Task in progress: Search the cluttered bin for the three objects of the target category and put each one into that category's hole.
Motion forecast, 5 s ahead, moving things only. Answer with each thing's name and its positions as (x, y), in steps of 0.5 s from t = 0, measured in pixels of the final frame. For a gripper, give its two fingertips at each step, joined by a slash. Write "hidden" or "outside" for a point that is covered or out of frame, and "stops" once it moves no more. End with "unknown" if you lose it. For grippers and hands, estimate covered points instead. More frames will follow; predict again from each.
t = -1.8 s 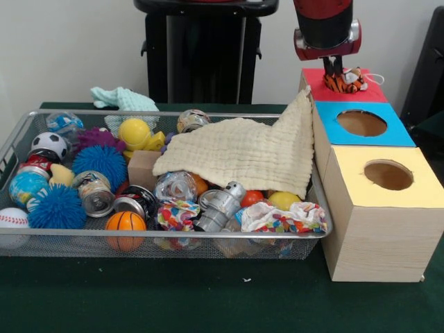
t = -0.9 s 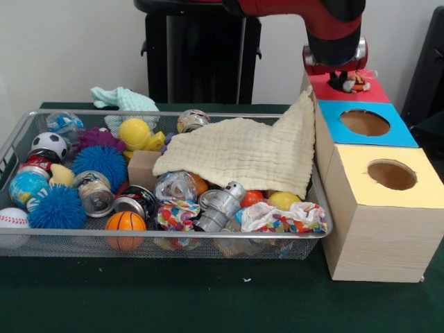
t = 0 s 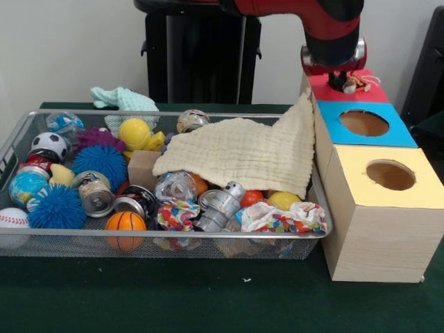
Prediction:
gripper: (334, 93)/(334, 93) (343, 27)/(343, 27) (347, 11)/(347, 11) (291, 48)/(291, 48) (248, 81)/(248, 81) (196, 86)/(196, 86) (111, 109)/(111, 109) (77, 132)/(74, 132) (94, 150)/(62, 147) (98, 162)/(67, 160) (73, 159)/(43, 157)

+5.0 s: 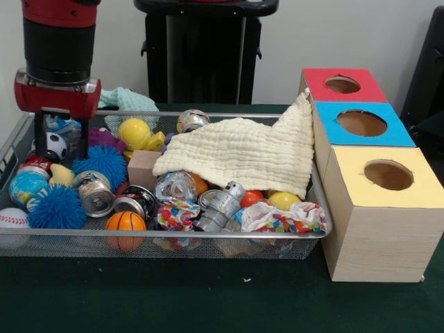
gripper: (73, 159)/(42, 157) (57, 160)/(28, 157) (86, 172)/(59, 171) (106, 174)/(80, 174) (109, 169)/(83, 169) (91, 162)/(66, 161) (79, 160)/(54, 159) (89, 172)/(65, 173) (89, 177)/(65, 177) (83, 175)/(58, 175) (73, 172)/(48, 172)

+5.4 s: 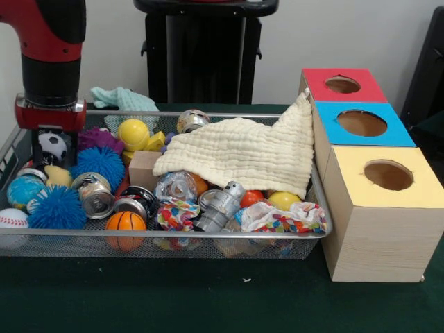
gripper: (64, 166)/(38, 165) (61, 166)/(35, 165) (65, 173)/(38, 172) (76, 175)/(50, 175) (83, 176)/(57, 177) (90, 178)/(64, 179) (89, 177)/(63, 179) (68, 171)/(43, 171) (51, 173)/(51, 173) (51, 174)/(50, 174) (63, 174)/(38, 175)

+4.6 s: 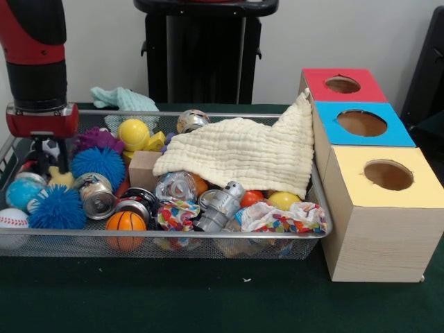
gripper: (53, 174)/(49, 174) (63, 174)/(38, 175) (63, 174)/(38, 175) (53, 176)/(53, 176) (53, 176)/(53, 176) (66, 176)/(40, 177) (66, 177)/(40, 177) (74, 181)/(49, 182) (86, 188)/(72, 189) (83, 189)/(83, 189) (84, 188)/(77, 188)

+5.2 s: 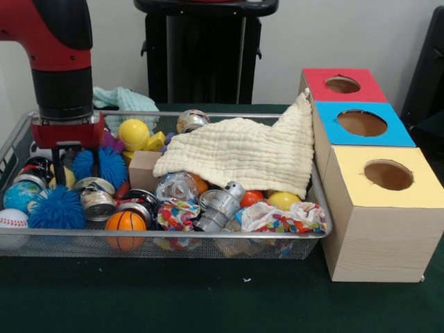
yellow plush duck: (62, 178) (62, 178) (61, 178) (59, 178) (59, 178) (59, 178) (60, 179) (60, 180) (58, 178) (59, 152) (85, 117)
blue spiky ball: (100, 169) (100, 169) (100, 171) (97, 171) (96, 169) (95, 168) (95, 168) (93, 169) (91, 170) (90, 167) (108, 141)
gripper: (90, 186)/(64, 188) (91, 185)/(64, 187) (96, 188)/(71, 190) (91, 189)/(66, 191) (77, 184)/(52, 185) (68, 179)/(42, 179) (72, 179)/(47, 180) (63, 183)/(59, 183) (58, 181)/(57, 181) (60, 148)/(60, 148) (79, 105)/(79, 105)

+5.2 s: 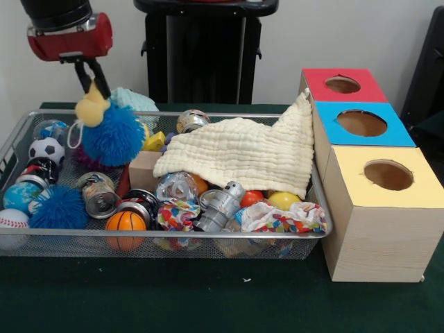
yellow plush duck: (92, 107) (141, 103) (185, 109) (225, 118) (242, 125) (239, 126) (232, 122) (250, 112) (276, 103) (286, 103) (284, 103)
blue spiky ball: (113, 134) (169, 124) (208, 132) (242, 143) (253, 149) (252, 152) (244, 149) (253, 140) (270, 132) (278, 129) (276, 130)
gripper: (93, 100)/(93, 100) (137, 93)/(137, 94) (186, 101)/(185, 101) (226, 111)/(225, 111) (245, 118)/(244, 118) (240, 121)/(239, 121) (231, 116)/(230, 116) (247, 106)/(246, 106) (280, 97)/(279, 97) (287, 96)/(287, 96) (284, 97)/(284, 97)

